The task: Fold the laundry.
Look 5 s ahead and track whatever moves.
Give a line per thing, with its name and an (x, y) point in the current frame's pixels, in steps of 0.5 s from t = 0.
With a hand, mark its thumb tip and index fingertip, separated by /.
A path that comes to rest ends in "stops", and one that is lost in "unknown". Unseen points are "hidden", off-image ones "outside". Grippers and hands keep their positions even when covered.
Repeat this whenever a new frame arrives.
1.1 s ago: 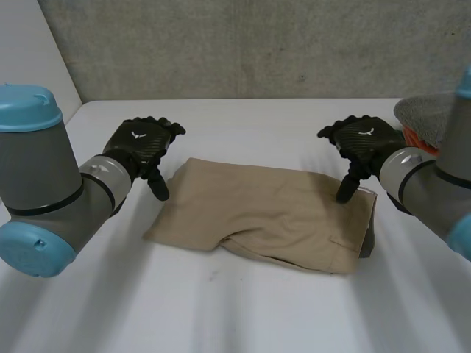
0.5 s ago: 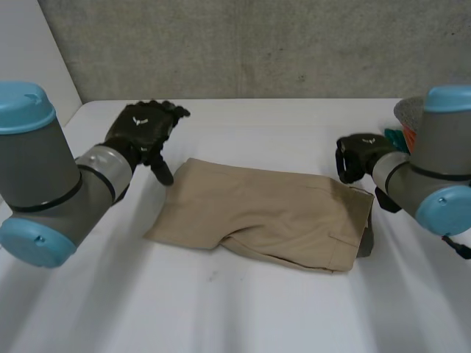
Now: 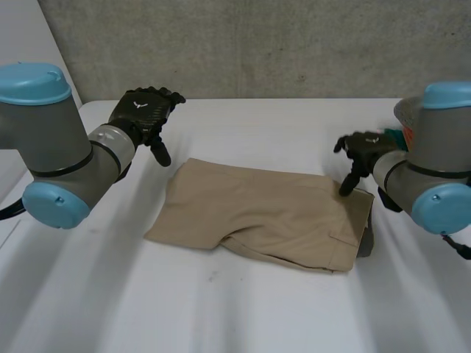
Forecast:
khaki shorts: (265, 215) (259, 201) (253, 187) (243, 152) (230, 104) (217, 55) (225, 155) (228, 199) (228, 206) stops
left robot hand: (166, 164)/(183, 101) (175, 162)/(191, 114) (184, 160)/(199, 127) outside outside outside (159, 105)/(166, 88) (150, 138)/(163, 104) (134, 193)/(158, 131) (142, 334)/(176, 263) (142, 310)/(169, 255)
right robot hand: (344, 193)/(336, 151) (329, 168)/(318, 132) (314, 142)/(300, 114) outside outside outside (312, 122)/(311, 104) (319, 153)/(307, 118) (331, 204)/(299, 143) (323, 271)/(296, 232) (325, 237)/(307, 210)

